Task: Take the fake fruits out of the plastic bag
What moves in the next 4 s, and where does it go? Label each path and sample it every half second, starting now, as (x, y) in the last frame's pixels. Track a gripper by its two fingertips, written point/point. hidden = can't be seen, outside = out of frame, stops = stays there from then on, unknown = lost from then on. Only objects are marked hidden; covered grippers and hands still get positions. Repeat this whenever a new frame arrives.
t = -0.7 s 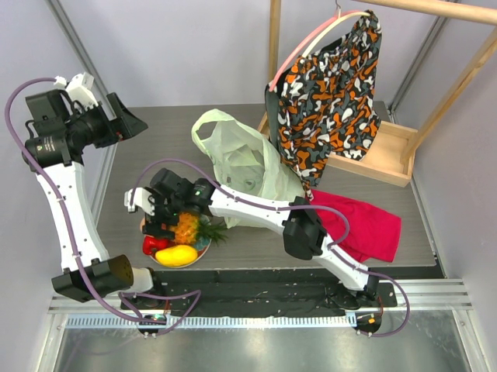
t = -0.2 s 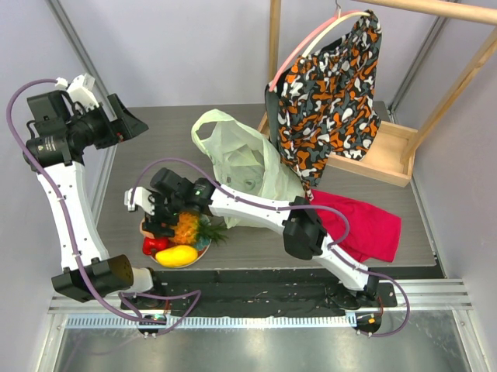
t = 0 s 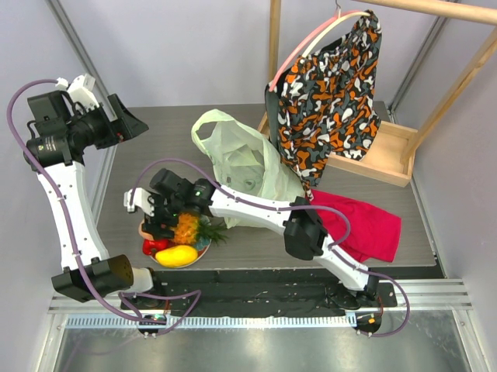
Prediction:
fake peach: (152, 229) (157, 234) (162, 239) stops
pale green plastic bag: (246, 170) (246, 170) (246, 170) (246, 170) (246, 170) (246, 170) (243, 170) (232, 162) (193, 140)
robot's left gripper: (124, 134)/(146, 125) (124, 132)/(146, 123) (125, 133)/(147, 124) (125, 133)/(147, 124) (126, 131)/(147, 122) (123, 125)/(145, 118) (123, 122)/(144, 115) (116, 134)/(141, 129) (115, 148)/(142, 142)
robot's right gripper: (155, 238)/(155, 217) (159, 240)/(158, 218) (167, 249)/(165, 226) (167, 249)/(165, 221) (173, 252)/(169, 224) (193, 228)/(191, 199) (272, 220)/(272, 220) (238, 171)/(238, 171) (250, 193)/(258, 167)

